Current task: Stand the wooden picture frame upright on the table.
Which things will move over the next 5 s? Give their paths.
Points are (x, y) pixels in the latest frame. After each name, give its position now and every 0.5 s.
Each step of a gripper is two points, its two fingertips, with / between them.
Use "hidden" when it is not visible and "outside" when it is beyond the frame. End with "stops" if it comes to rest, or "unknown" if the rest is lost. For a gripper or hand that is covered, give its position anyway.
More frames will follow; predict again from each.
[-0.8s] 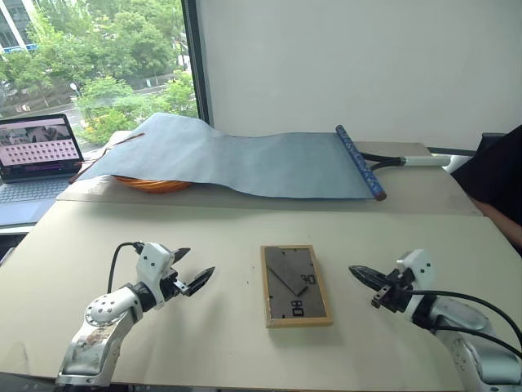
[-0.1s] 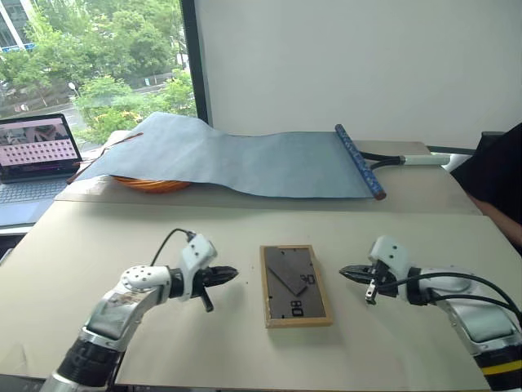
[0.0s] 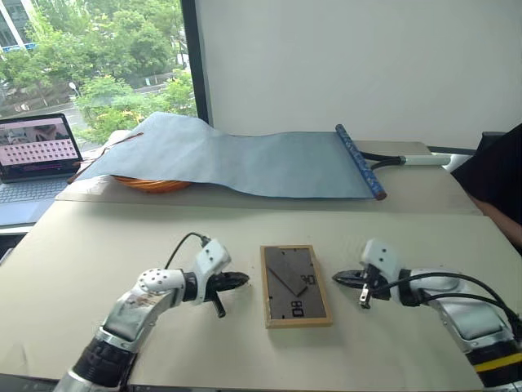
wooden picture frame: (294, 285) (256, 289) (249, 289) (250, 290) (252, 291) (248, 287) (248, 276) (253, 267) (255, 267) (247, 266) (240, 264)
left gripper: (246, 276)/(250, 278) (223, 287)/(225, 289) (194, 276)/(198, 276) (208, 291)/(213, 289) (234, 308)/(239, 305) (240, 309)/(246, 306) (239, 298)/(244, 295) (243, 287)/(248, 285) (243, 284)/(248, 282) (235, 283)/(240, 281) (228, 282)/(232, 280)
right gripper: (335, 276)/(332, 278) (288, 287)/(286, 287) (294, 282)/(292, 283) (291, 286)/(289, 287) (285, 292)/(283, 292) (289, 284)/(287, 284) (280, 261)/(275, 272) (257, 252)/(253, 278) (251, 258)/(252, 288) (255, 255)/(253, 257) (259, 252)/(255, 225)

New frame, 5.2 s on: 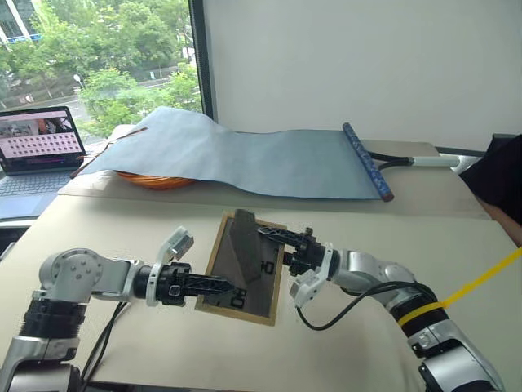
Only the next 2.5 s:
wooden picture frame: (243, 268) (254, 238) (277, 199) (273, 218) (275, 222) (273, 224)
left gripper: (230, 287)/(235, 287) (193, 237)/(202, 244) (192, 246)/(201, 274) (190, 245)/(202, 270) (185, 241)/(201, 262) (178, 239)/(198, 259)
right gripper: (263, 249)/(258, 230) (272, 237)/(274, 221) (274, 229)/(270, 232) (289, 246)/(281, 253) (312, 254)/(300, 265) (336, 258)/(320, 278)

